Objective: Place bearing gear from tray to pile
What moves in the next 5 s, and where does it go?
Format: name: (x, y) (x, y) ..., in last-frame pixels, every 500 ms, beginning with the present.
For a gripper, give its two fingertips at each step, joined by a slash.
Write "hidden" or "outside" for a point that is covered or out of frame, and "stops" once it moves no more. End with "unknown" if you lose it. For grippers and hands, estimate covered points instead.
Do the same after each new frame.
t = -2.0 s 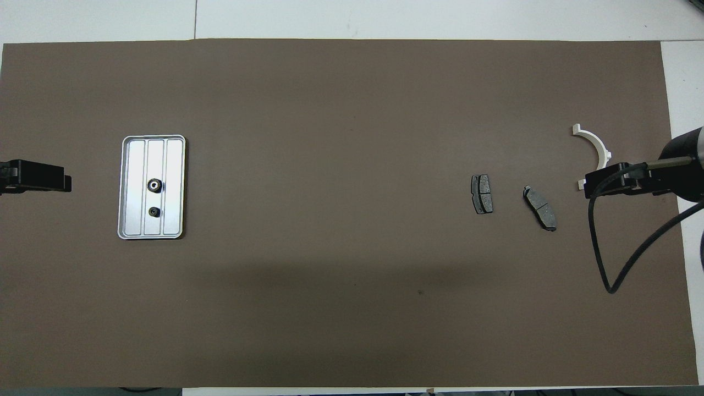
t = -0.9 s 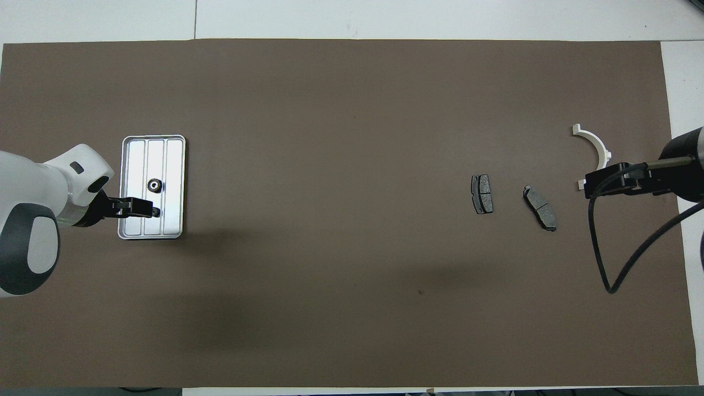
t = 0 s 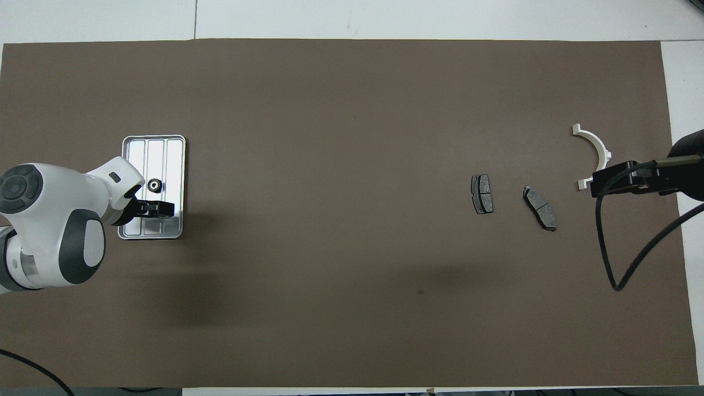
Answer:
small black bearing gear: hidden (153, 210) (145, 198) (141, 188) hidden hidden hidden (316, 206) (316, 206) hidden hidden
robot's left gripper: (167, 210)/(130, 211) (164, 211)/(144, 211) (147, 202)/(137, 202) (265, 193)/(254, 197) (319, 206)/(309, 210) (319, 203)/(309, 208) (326, 194)/(293, 207) (193, 166)/(147, 176) (102, 159)/(61, 162) (146, 172)/(113, 173) (158, 184)/(130, 185)
robot's right gripper: (660, 187)/(596, 189) (661, 187)/(597, 189) (661, 187)/(597, 189) (661, 187)/(597, 189) (661, 187)/(597, 189) (661, 187)/(597, 189) (618, 186)/(557, 187) (496, 187)/(447, 180) (408, 197)/(368, 184) (355, 208)/(321, 191) (340, 213)/(307, 197)

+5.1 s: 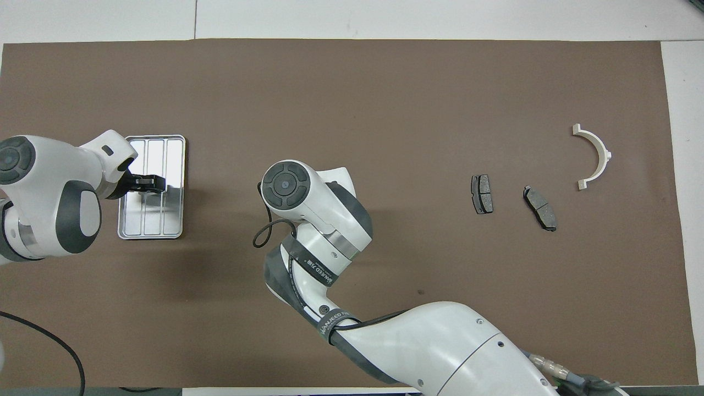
larger bearing gear with silver centre: (155, 185) (155, 185) (153, 183) (138, 171) (172, 168) hidden hidden hidden hidden (331, 209) (331, 209)
robot's left gripper: (159, 185)/(131, 186) (158, 187)/(143, 187) (161, 186)/(148, 187) (134, 176)/(119, 177) (182, 176)/(166, 179) (304, 203)/(289, 207) (340, 210)/(327, 214) (337, 208)/(324, 212) (337, 207)/(324, 212) (328, 188)/(289, 202) (53, 111)/outside
robot's right gripper: (337, 215)/(307, 200) (335, 213)/(311, 201) (328, 209)/(316, 203) (339, 209)/(331, 205) (471, 145)/(459, 143) (552, 125)/(541, 126) (532, 131)/(522, 132) (529, 130)/(519, 131) (549, 128)/(512, 132) (557, 133)/(511, 138) (451, 175)/(406, 164)

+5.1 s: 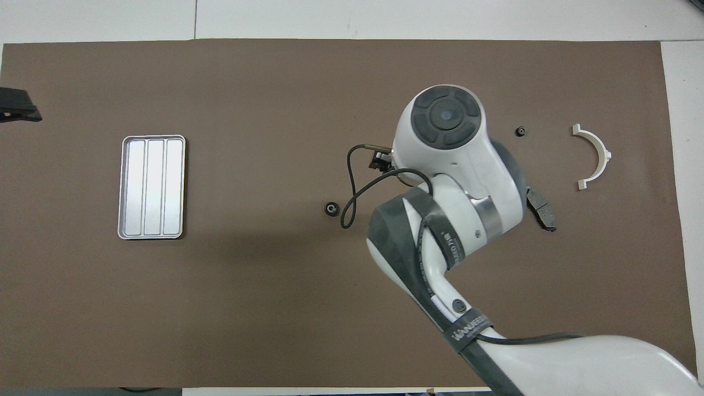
robot's left gripper: (30, 113)/outside (50, 182)/outside (68, 181)/(4, 188) (77, 182)/(13, 187) (75, 183)/(11, 188) (75, 183)/(11, 188) (76, 183)/(12, 188) (78, 183)/(15, 188) stops
robot's right gripper: (435, 181)/(391, 169) (372, 207)/(336, 190) (351, 204)/(318, 187) (349, 218)/(316, 202) (342, 211)/(329, 204) (356, 203)/(343, 197) (470, 136)/(454, 134) (510, 129)/(495, 129) (503, 129)/(489, 129) (515, 128)/(479, 129) (528, 121)/(490, 121)

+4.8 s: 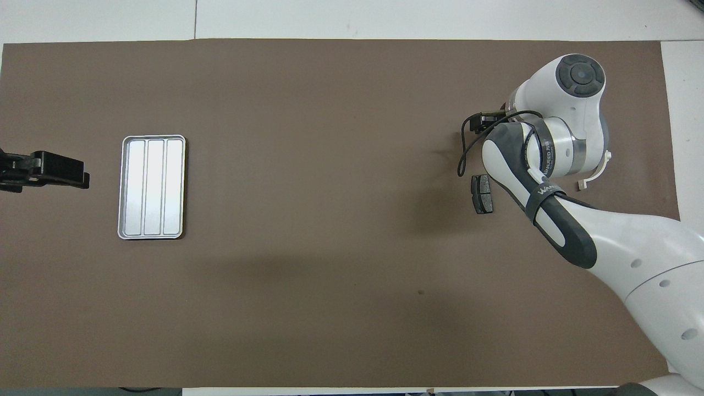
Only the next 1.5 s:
robot's right gripper: (520, 127)/(483, 127) (557, 120)/(512, 120) (646, 179)/(581, 177) (660, 220)/(592, 218)

